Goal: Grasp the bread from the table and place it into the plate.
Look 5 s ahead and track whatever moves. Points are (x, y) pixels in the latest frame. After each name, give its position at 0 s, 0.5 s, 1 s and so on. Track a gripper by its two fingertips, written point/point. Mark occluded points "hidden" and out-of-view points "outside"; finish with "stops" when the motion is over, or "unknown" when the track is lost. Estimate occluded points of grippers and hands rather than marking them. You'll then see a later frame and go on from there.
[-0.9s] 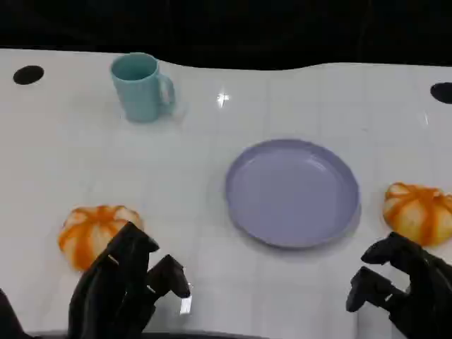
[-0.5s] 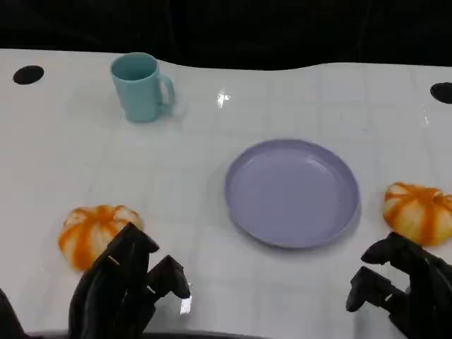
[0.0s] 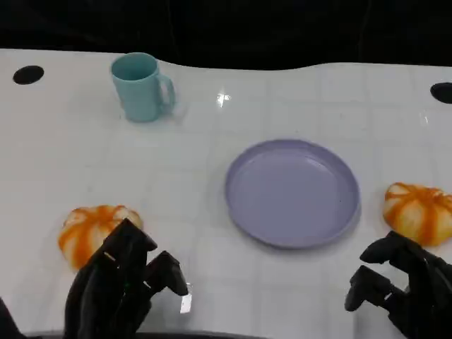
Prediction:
orange-striped bread bun: (100, 237) (100, 237) (100, 237) (100, 237) (100, 237) (100, 237) (104, 234) (108, 225) (114, 210) (144, 180) (196, 162)
left gripper: (184, 294)/(155, 246) (177, 253)/(182, 198) (156, 275)/(174, 192) (135, 272)/(159, 186) (123, 267)/(148, 189) (118, 265)/(141, 200) (118, 255)/(136, 201) (122, 245)/(132, 205) (130, 230)/(135, 195) (161, 197)/(164, 160) (212, 182)/(217, 144)

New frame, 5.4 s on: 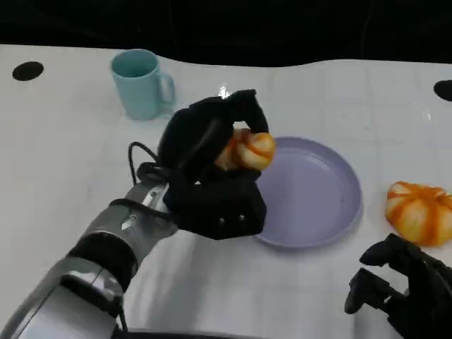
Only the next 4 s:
orange-striped bread bun: (240, 151) (278, 165) (282, 179) (287, 187) (293, 195) (297, 201) stops
left gripper: (255, 174)/(263, 135) (289, 186)/(303, 149) (289, 198)/(313, 162) (277, 183)/(299, 142) (265, 168)/(286, 123) (252, 166)/(268, 116) (231, 211)/(232, 161) (211, 257)/(196, 206) (195, 293)/(167, 242)

